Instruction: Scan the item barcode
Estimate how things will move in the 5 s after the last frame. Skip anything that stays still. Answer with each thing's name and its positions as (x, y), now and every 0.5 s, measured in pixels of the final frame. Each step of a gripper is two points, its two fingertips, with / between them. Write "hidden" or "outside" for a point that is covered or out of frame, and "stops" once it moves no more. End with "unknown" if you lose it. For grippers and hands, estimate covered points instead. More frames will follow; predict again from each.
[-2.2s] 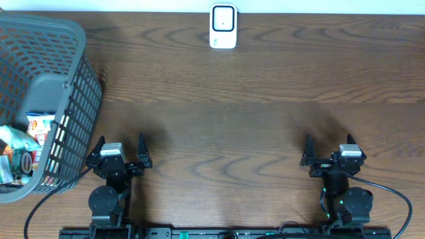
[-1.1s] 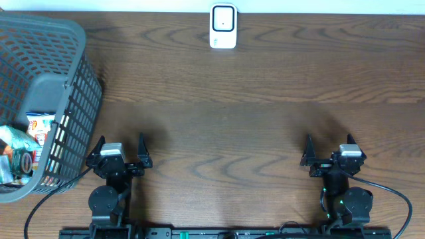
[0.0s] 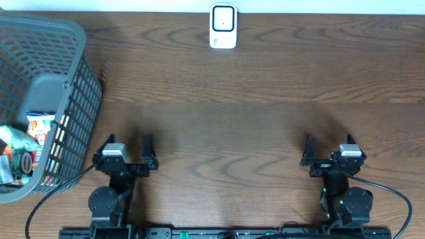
robot's left gripper: (117, 133)/(150, 134) (108, 123)/(145, 139) (64, 53)/(116, 54) (19, 62)/(69, 55) (11, 74)/(58, 63) (0, 94)/(41, 78) (9, 127)/(43, 108) (8, 156)/(38, 134) (6, 148)/(32, 123) (2, 149)/(27, 123) (6, 149)/(28, 123)

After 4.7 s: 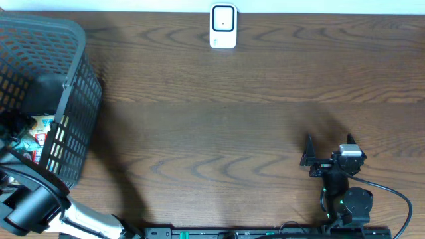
teal wipes packet: (20, 141) (21, 141) (22, 141) (15, 128) (13, 81) (113, 38) (211, 67) (234, 86) (236, 92) (237, 96) (237, 99)
small dark green box with round logo: (23, 162) (23, 162) hidden (31, 161) stops
robot's left gripper: (6, 156)/(30, 130) (8, 146)/(27, 123) (16, 149)/(33, 128) (17, 134)/(19, 132) outside (115, 31)/(116, 29) (224, 68)/(226, 67) (226, 89)/(228, 90) (223, 90)/(232, 95) (233, 82)/(249, 90) (228, 93)/(235, 96)

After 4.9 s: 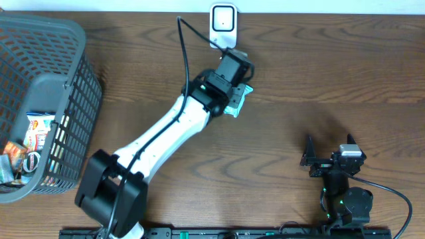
teal wipes packet: (237, 99) (238, 99) (239, 99) (240, 83) stops
robot's left gripper: (222, 82)/(235, 87) (227, 118)/(228, 118) (227, 116)/(228, 116) (238, 96)/(239, 96) (239, 96)/(240, 96) (225, 66)/(243, 67) (99, 43)/(131, 34) outside/(4, 92) (9, 167)/(27, 135) (24, 176)/(37, 146) (29, 175)/(38, 145)

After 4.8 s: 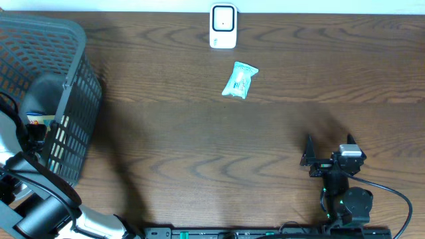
small dark green box with round logo: (31, 161) hidden hidden hidden (31, 155) (31, 153) hidden (130, 50) (191, 46) hidden hidden
robot's left gripper: (28, 176)/(38, 145) (25, 176)/(34, 145) (32, 178)/(40, 149) (34, 173)/(40, 149) (27, 165)/(31, 147) (25, 149)/(28, 130) (5, 98)/(7, 77) (125, 40)/(136, 27) (188, 61)/(205, 59) (199, 70)/(214, 69) (219, 77)/(234, 78)

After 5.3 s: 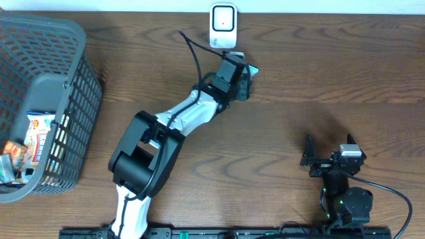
teal wipes packet: (240, 80) (240, 80) (243, 81) (261, 84) (281, 86) stops
robot's left gripper: (232, 79)/(248, 81) (196, 60)/(212, 59) (207, 73)/(223, 74) (235, 83)/(250, 85) (249, 82)/(264, 84) (232, 80)/(249, 82) (221, 65)/(244, 67) (98, 30)/(132, 23) outside/(4, 85) (12, 137)/(38, 118) (45, 151)/(71, 138)

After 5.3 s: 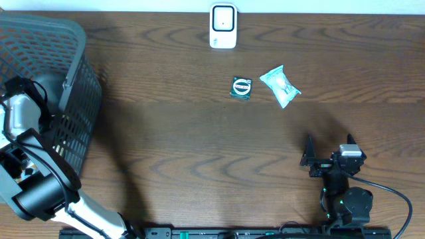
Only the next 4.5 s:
white and orange snack bag: (41, 146) (41, 146) (41, 146) (49, 138) (56, 132) (56, 133) (56, 133) (55, 133) (51, 132) (49, 130)
robot's left gripper: (42, 153)/(67, 141) (37, 147)/(62, 135) (45, 142)/(47, 141) (17, 96)/(18, 95) outside/(21, 68) (34, 118)/(60, 97) (56, 125)/(81, 109) (49, 132)/(77, 117) (49, 130)/(57, 126) (50, 131)/(52, 129)

